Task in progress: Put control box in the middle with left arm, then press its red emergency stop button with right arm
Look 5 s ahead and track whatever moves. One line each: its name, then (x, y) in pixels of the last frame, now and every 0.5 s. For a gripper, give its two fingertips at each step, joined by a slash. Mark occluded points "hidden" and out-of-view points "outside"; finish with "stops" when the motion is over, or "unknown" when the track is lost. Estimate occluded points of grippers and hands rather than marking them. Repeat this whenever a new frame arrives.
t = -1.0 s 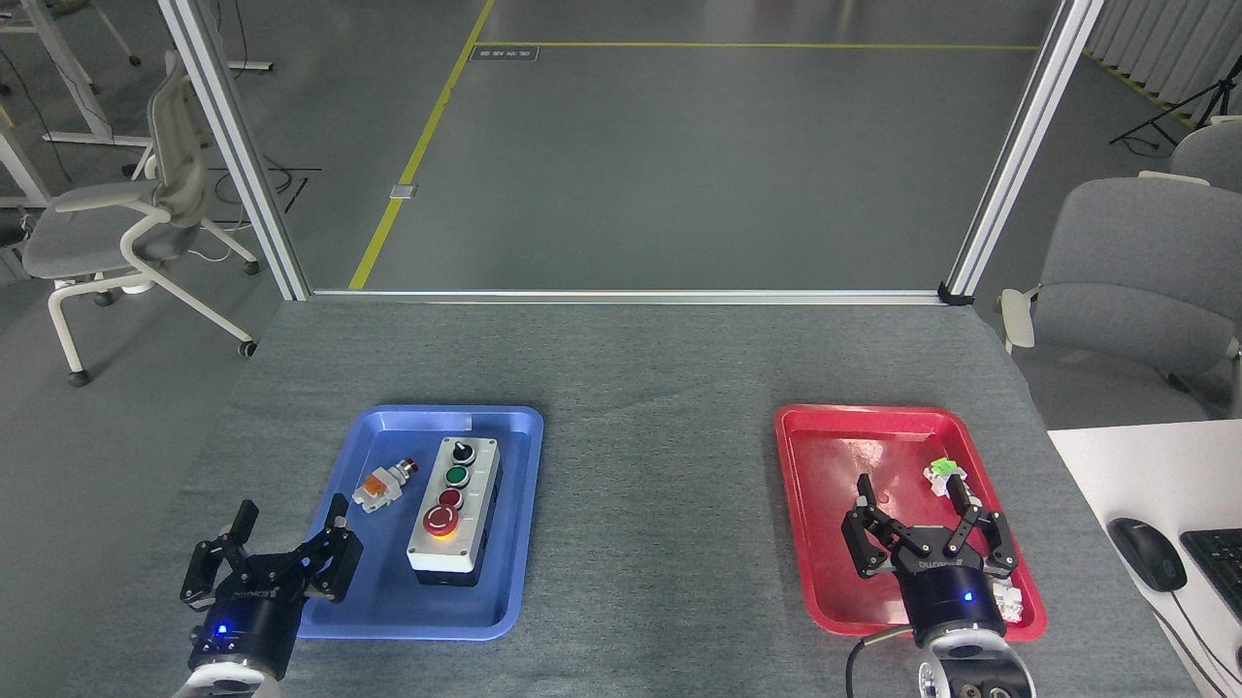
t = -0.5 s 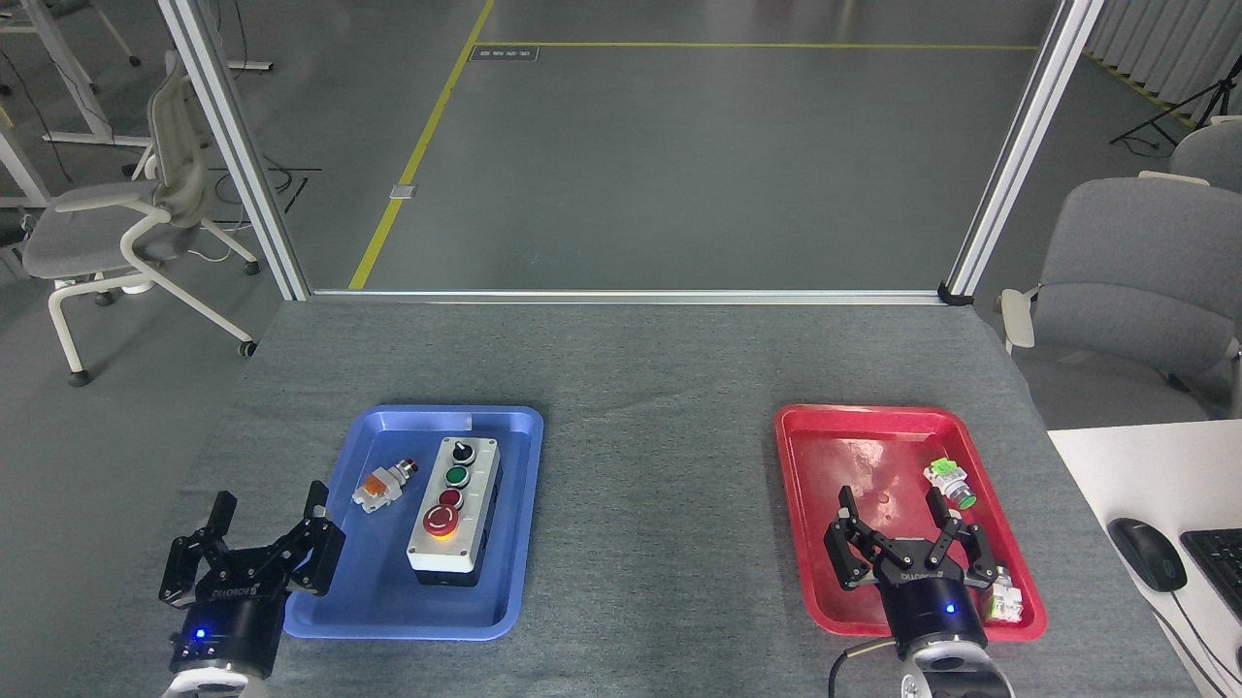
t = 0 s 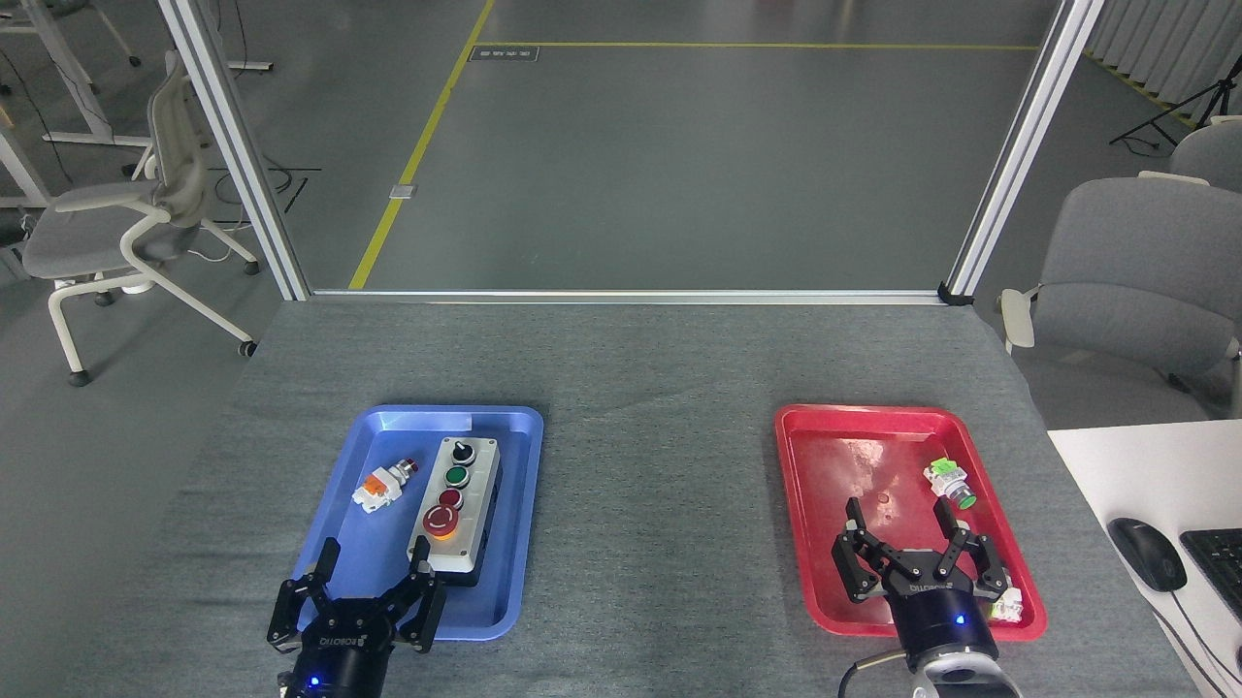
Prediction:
grey control box with buttons: (454, 510) (454, 510) (454, 510) (454, 510) (454, 510) (453, 503) (475, 476) (527, 435) (598, 484) (636, 509) (662, 526)
robot's left gripper: (330, 537)/(409, 533) (382, 574)/(458, 570) (404, 571)/(479, 564) (397, 553)/(471, 544) (402, 538)/(474, 530) (425, 526)/(448, 522) (446, 483)/(446, 483) (520, 460)/(520, 460) (588, 505)/(588, 505) (623, 528)/(623, 528) (632, 546)/(670, 555)

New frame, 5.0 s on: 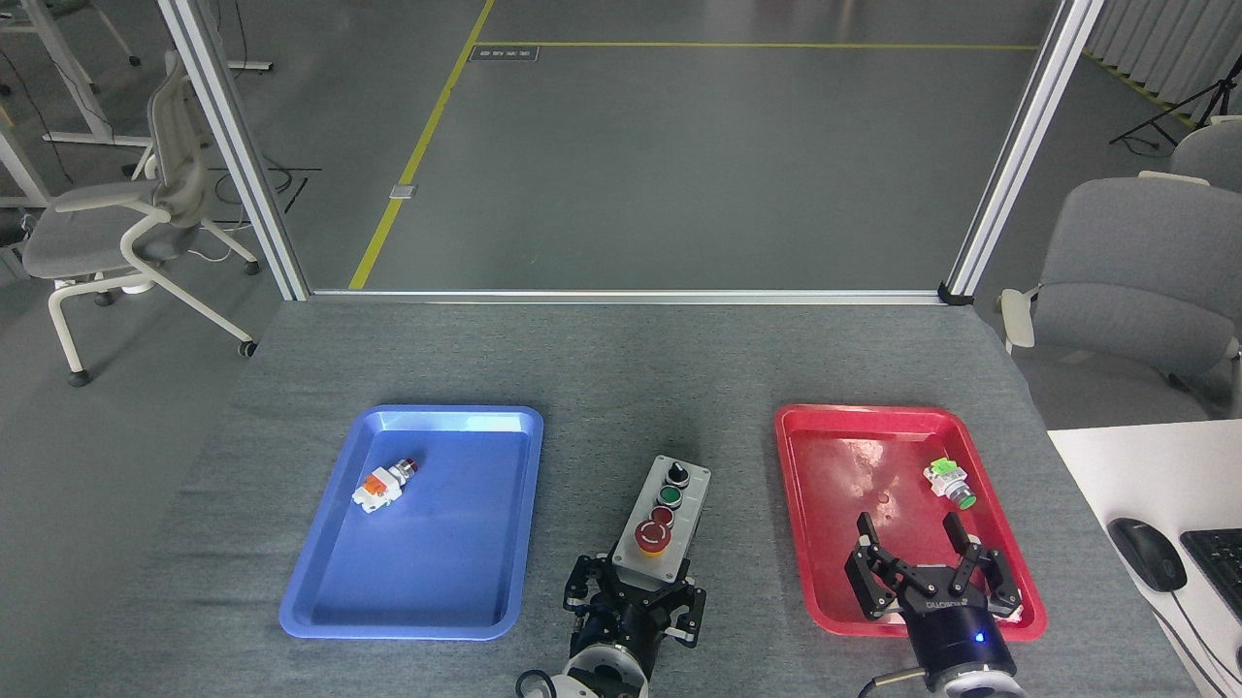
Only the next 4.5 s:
robot's left gripper: (632, 545)/(669, 554) (623, 555)/(695, 572) (565, 602)/(639, 620) (396, 536)/(476, 543) (169, 443)/(252, 425) (199, 464)/(276, 443) (219, 470)/(294, 449) (250, 496)/(326, 479) (291, 511)/(364, 496) (290, 511)/(362, 495)
robot's right gripper: (941, 512)/(863, 514) (938, 512)/(860, 515) (926, 512)/(853, 516) (884, 518)/(826, 525) (764, 524)/(764, 524) (680, 528)/(680, 528) (648, 550)/(648, 550) (656, 533)/(656, 533) (806, 495)/(747, 510) (965, 526)/(888, 529)

